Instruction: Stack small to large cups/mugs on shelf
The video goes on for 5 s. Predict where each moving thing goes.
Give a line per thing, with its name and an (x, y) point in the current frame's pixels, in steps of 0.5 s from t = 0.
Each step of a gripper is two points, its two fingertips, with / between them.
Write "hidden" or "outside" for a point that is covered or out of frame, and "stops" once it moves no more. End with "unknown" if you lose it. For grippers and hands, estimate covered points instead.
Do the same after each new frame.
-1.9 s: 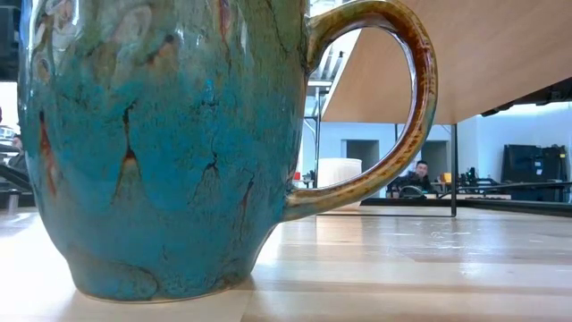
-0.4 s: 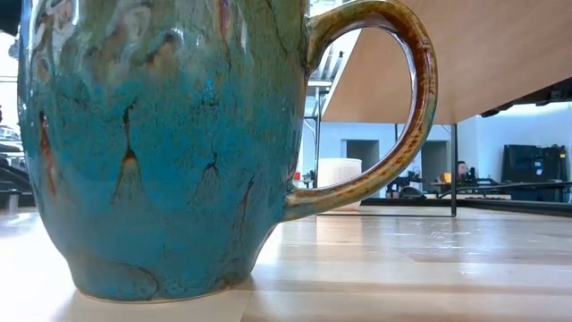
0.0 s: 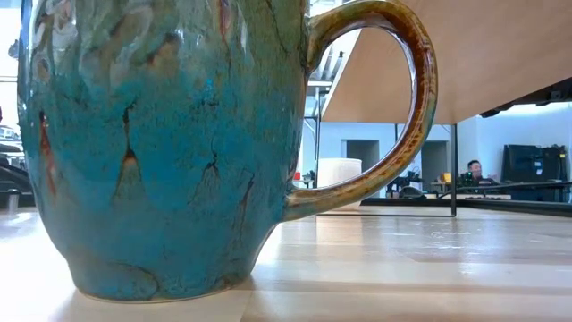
teal glazed mug: (183, 127) (183, 127) (183, 127) (183, 127) (183, 127) (183, 127) (182, 128) (181, 129) (180, 130) (169, 117) (205, 101)

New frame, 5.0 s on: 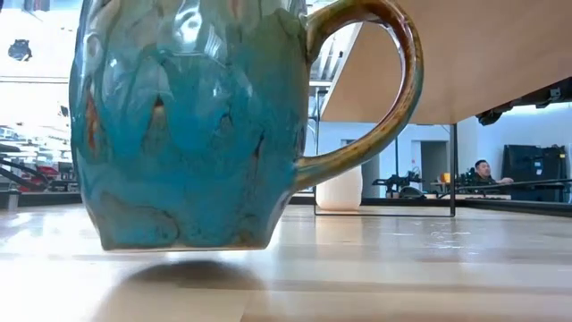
teal glazed mug: (205, 101) (203, 103) (183, 116) (211, 54) (266, 8) (314, 0) (345, 7) (350, 20) (354, 33) (361, 36) (365, 38)

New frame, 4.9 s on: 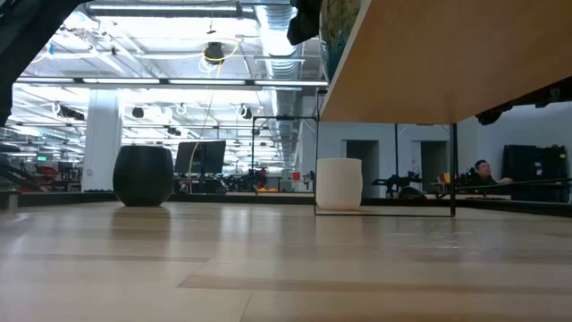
left gripper: (324, 4)/(330, 3) (324, 4)/(331, 3) (324, 4)/(331, 3) (320, 4)/(339, 3) (314, 4)/(347, 3) outside outside outside outside outside outside

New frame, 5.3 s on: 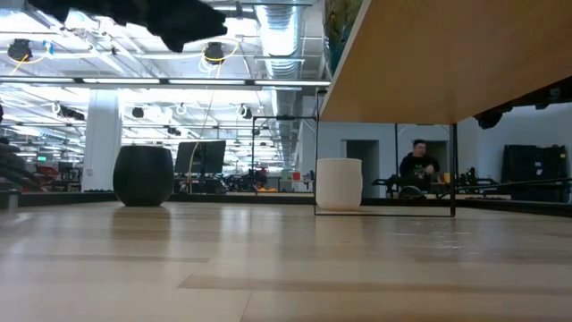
left gripper: (225, 17)/(227, 31) (194, 63)/(203, 65) (162, 92)/(177, 87) (141, 113)/(158, 109) (121, 134)/(141, 131) (110, 148)/(130, 148) (112, 149)/(131, 149) (114, 148)/(134, 148) (116, 147)/(136, 147) (117, 148)/(136, 148) (112, 153)/(132, 152)

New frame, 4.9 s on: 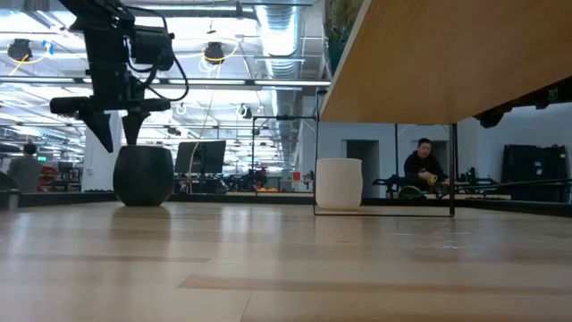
black rounded mug: (143, 176) (144, 176) (147, 175) (151, 173) (155, 160) (164, 131) (160, 100) (188, 48) (228, 1) (286, 0) (338, 0)
left gripper: (111, 153)/(131, 152) (115, 156)/(135, 154) (120, 155)/(128, 154) (122, 155)/(128, 153) (125, 139)/(130, 137) (130, 108)/(136, 106) (121, 72)/(127, 69) outside outside outside outside

